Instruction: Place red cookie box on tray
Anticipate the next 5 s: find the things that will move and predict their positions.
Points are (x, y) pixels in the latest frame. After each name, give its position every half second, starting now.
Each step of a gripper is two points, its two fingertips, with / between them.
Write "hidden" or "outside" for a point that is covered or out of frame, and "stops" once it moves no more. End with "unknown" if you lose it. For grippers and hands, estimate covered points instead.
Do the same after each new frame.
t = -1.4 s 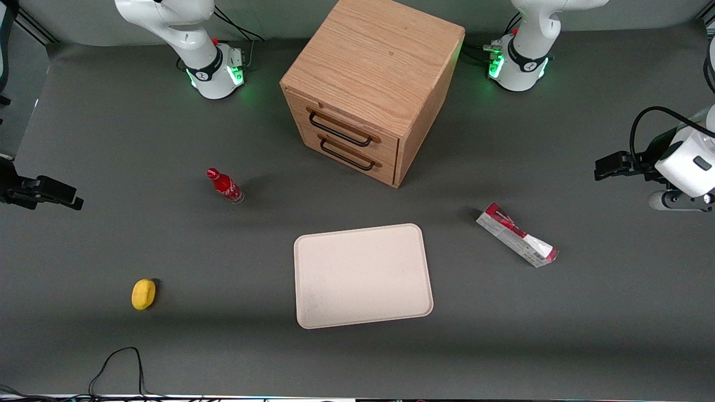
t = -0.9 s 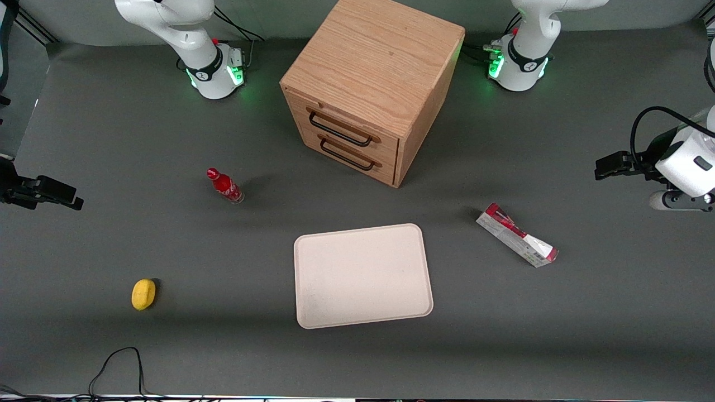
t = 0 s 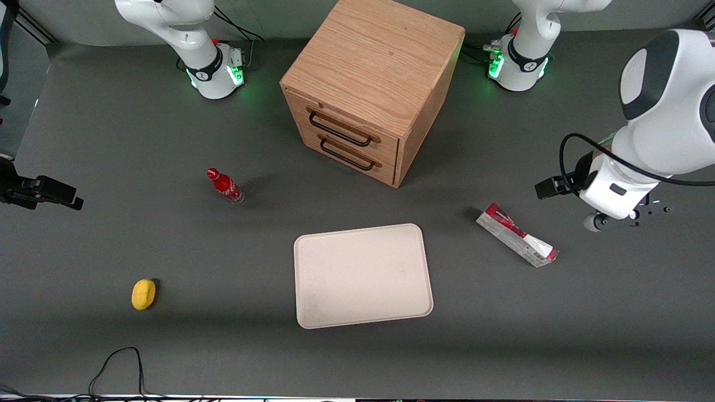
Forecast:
red and white cookie box: (517, 236) (517, 236) (517, 236) (517, 236) (517, 236) (517, 236) (516, 237) (522, 235) (551, 223) (557, 219) (532, 219)
gripper: (542, 195)/(583, 186) (551, 220)/(569, 184) (533, 242)/(543, 209) (516, 252)/(528, 222) (511, 251)/(524, 223) (511, 251)/(524, 227) (516, 241)/(518, 237) (520, 239)/(521, 239) (570, 218)/(571, 217) (609, 198)/(610, 197) (533, 224)/(534, 223)

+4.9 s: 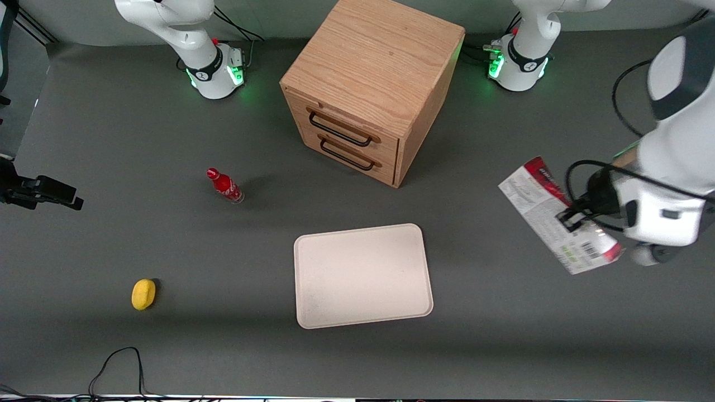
red and white cookie box: (561, 216) (470, 212) (433, 213) (421, 240) (419, 255) (419, 266) stops
gripper: (562, 219)/(563, 218) (458, 217)/(460, 216) (427, 210)/(428, 209) (418, 245)/(419, 245) (414, 263)/(415, 263) (415, 268)/(418, 268) (411, 268)/(433, 267) (418, 230)/(458, 227) (477, 186)/(525, 183) (566, 187)/(614, 186) (603, 189)/(650, 186)

